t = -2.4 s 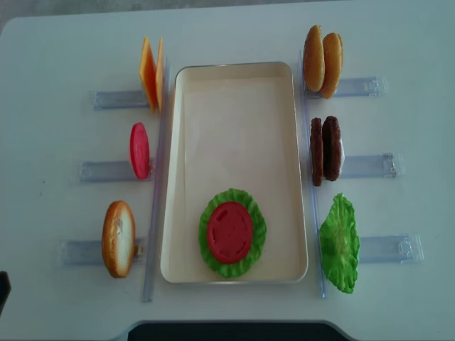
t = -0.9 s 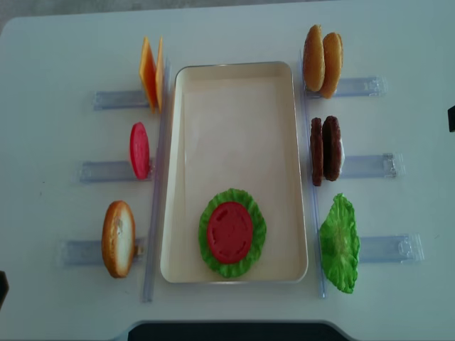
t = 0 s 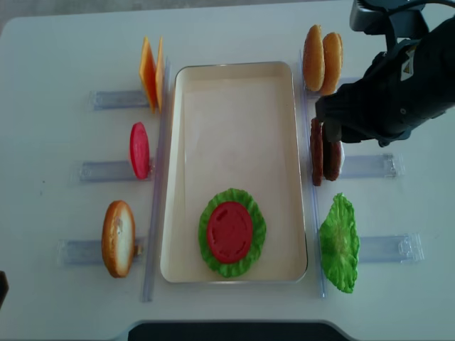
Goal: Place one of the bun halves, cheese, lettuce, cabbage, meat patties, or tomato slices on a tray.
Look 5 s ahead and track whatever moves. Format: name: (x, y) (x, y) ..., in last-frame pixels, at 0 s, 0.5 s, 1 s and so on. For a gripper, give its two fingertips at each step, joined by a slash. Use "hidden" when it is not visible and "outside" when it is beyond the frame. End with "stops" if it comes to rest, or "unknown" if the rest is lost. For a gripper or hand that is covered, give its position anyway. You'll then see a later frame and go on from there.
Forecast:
brown meat patty: (316, 151) (316, 151) (316, 151) (316, 151) (316, 151) (316, 151) (316, 151) (318, 151) (319, 152) (309, 167) (284, 194)
black robot gripper: (331, 141)/(353, 142) (306, 138)/(330, 139) (306, 146)/(328, 146) (305, 147)/(328, 147) (303, 147)/(327, 147) (303, 149)/(327, 149) (303, 153)/(328, 152) (308, 155)/(325, 153) (314, 155)/(325, 153) (305, 172)/(317, 171) (282, 197)/(293, 198)

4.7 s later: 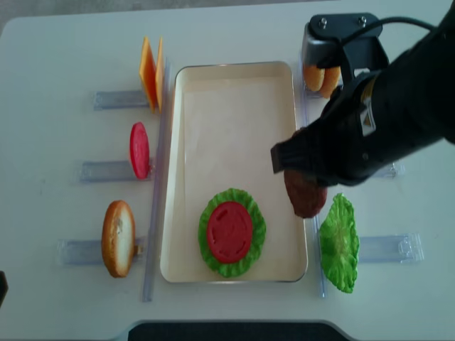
brown meat patty: (306, 173) (271, 206) (237, 240) (203, 274) (220, 247) (227, 229) (229, 219) (230, 220) (231, 222) (232, 225) (231, 232)
black robot gripper: (302, 178)/(314, 178) (271, 208)/(280, 209) (239, 239)/(246, 241) (207, 270)/(213, 272) (225, 243)/(230, 246) (232, 225)/(236, 229) (232, 215)/(237, 220) (234, 216)/(238, 221) (235, 218)/(239, 223) (236, 220)/(240, 225) (235, 227)/(239, 231)

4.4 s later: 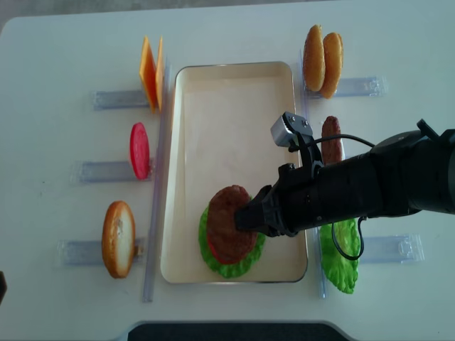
brown meat patty: (232, 224) (231, 231) (230, 236) (227, 228) (229, 225) (232, 226) stops
black robot gripper: (236, 220)/(240, 224) (235, 226)/(239, 231) (233, 230)/(238, 235) (230, 223)/(235, 228) (232, 221)/(237, 226) (238, 224)/(247, 229) (255, 203)/(268, 218) outside outside outside outside

